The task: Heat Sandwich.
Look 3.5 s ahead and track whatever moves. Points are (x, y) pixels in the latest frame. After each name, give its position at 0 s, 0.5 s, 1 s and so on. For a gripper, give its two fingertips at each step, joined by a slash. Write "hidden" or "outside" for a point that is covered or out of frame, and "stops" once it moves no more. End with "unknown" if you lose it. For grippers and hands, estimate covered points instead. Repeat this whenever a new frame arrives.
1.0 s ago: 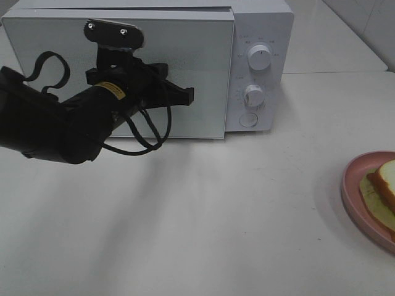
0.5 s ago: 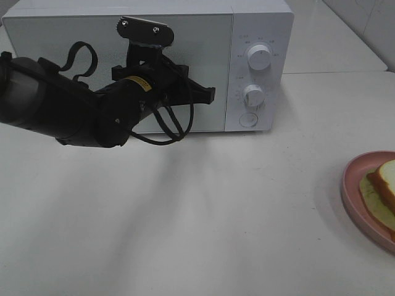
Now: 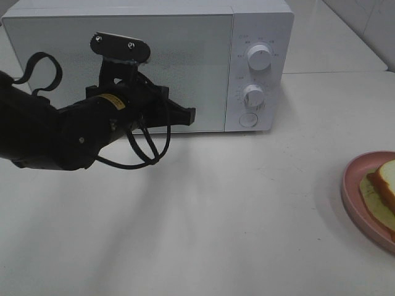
black robot gripper: (193, 117)/(189, 113) (191, 148)/(194, 142) (128, 177)/(133, 169) outside outside outside outside outside

